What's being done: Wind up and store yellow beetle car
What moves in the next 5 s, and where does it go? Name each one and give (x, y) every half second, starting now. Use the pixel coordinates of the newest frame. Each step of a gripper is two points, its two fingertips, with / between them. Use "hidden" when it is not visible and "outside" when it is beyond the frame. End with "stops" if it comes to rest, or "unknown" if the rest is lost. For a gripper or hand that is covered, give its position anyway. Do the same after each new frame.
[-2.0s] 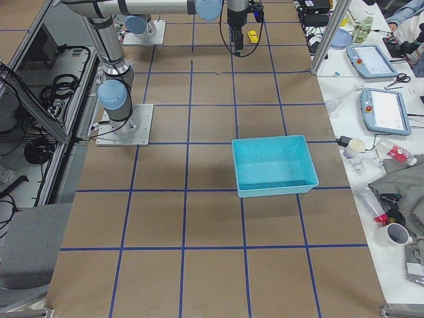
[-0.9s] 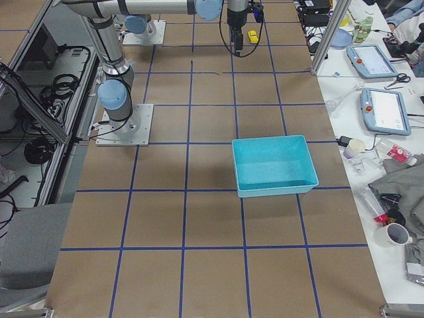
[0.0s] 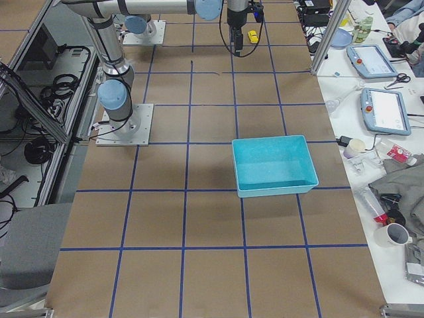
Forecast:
right gripper: outside outside outside outside (246, 16)/(260, 17) (247, 20)/(261, 21) (247, 25)/(261, 25) (247, 29)/(261, 30) (248, 32)/(260, 32) (248, 34)/(258, 35) (248, 36)/(258, 37)

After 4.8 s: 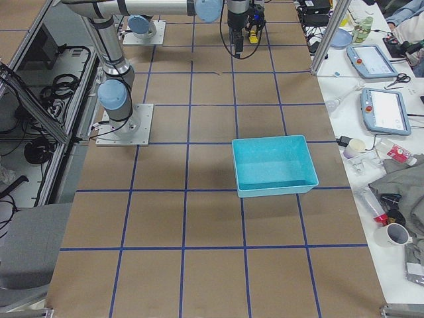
yellow beetle toy car: (253, 36) (253, 39) (253, 41) (252, 44) (252, 43) (252, 42) (252, 40) (251, 36) (251, 33) (250, 29) (249, 26)
right gripper: (248, 35)/(258, 36) (248, 38)/(257, 39) (248, 41)/(257, 41) (248, 43)/(257, 44) (248, 42)/(257, 42) (248, 41)/(257, 41) (248, 39)/(256, 40) (247, 35)/(256, 36) (247, 32)/(255, 32) (246, 28)/(254, 29) (245, 25)/(253, 25)

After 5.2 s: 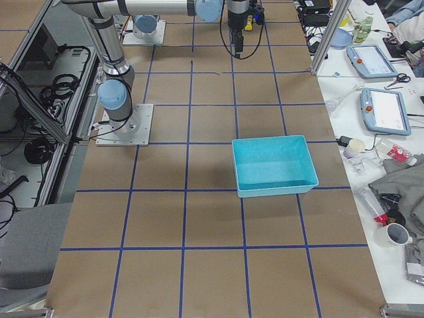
yellow beetle toy car: (248, 25) (248, 29) (248, 46) (248, 65) (249, 83) (249, 85) stops
left gripper: (238, 56)/(237, 49) (238, 56)/(237, 49) (238, 56)/(237, 49) (238, 56)/(237, 49) (238, 56)/(237, 49) (241, 56)/(239, 49) (245, 56)/(241, 48) (255, 64)/(247, 58) (263, 73)/(252, 69) (258, 81)/(247, 79) (255, 87)/(246, 85)
right gripper: (245, 24)/(252, 24) (243, 22)/(255, 22) (243, 17)/(255, 18) (242, 13)/(256, 14) outside outside outside outside outside outside outside

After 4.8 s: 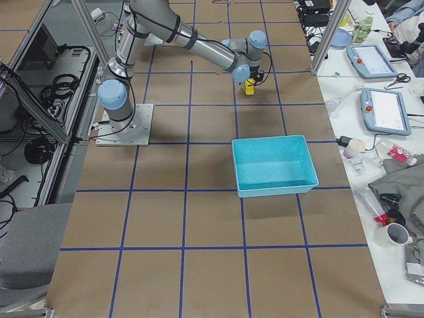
yellow beetle toy car: (249, 87) (250, 88) (251, 90) (253, 94) (259, 120) (265, 146) (269, 167) stops
left gripper: (255, 86)/(245, 85) (256, 87)/(246, 86) (256, 88)/(248, 87) (258, 92)/(250, 91) (264, 119)/(255, 118) (270, 145)/(261, 145) (274, 162)/(264, 161) (275, 141)/(261, 136) (275, 119)/(257, 112) (271, 98)/(252, 88) (256, 75)/(246, 67)

